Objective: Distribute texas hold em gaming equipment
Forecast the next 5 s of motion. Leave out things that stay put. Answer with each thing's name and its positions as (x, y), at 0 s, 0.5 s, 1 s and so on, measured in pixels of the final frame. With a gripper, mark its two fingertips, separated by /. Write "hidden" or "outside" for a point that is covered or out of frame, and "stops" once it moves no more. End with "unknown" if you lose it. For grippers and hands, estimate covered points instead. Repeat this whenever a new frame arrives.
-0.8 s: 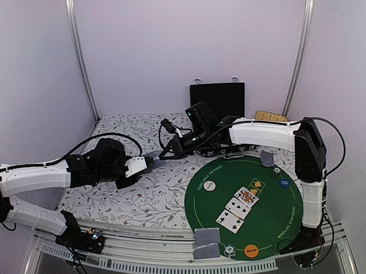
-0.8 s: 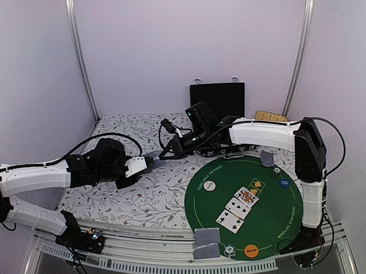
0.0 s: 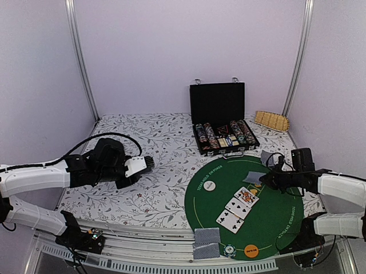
blue-backed playing card: (254, 178) (251, 185) stops
blue-backed playing card: hidden hidden hidden hidden hidden hidden hidden hidden hidden (166, 159) (236, 170)
robot's right gripper: (260, 180)/(260, 180) (257, 190)/(257, 190) (259, 189)/(260, 191) (246, 141)/(261, 150) (169, 152)/(176, 154) (147, 164)/(151, 166) (141, 169)/(145, 170) (148, 167)/(150, 167) (152, 166)/(152, 166) (179, 153)/(179, 153) (263, 172)/(263, 172)

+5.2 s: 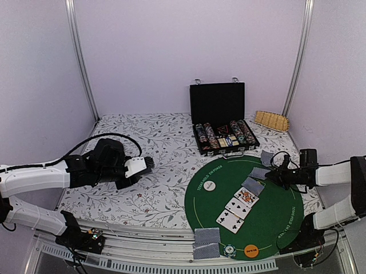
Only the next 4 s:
deck of blue-backed cards: (144, 167) (144, 167) (148, 169) (159, 179) (162, 186) stops
robot's left gripper: (138, 166)/(141, 177) (138, 166)/(141, 177) (139, 167)/(142, 178) (155, 181)/(158, 192) (159, 182)/(164, 201) (157, 155)/(167, 177) (87, 134)/(108, 133) (77, 142)/(97, 140) (79, 140)/(99, 139)
robot's right gripper: (266, 176)/(266, 176) (265, 177)/(265, 177) (271, 166)/(274, 172) (264, 133)/(270, 137) (260, 136)/(267, 140) (258, 121)/(273, 125) (287, 129)/(305, 134) (279, 146)/(297, 147) (276, 141)/(293, 140)

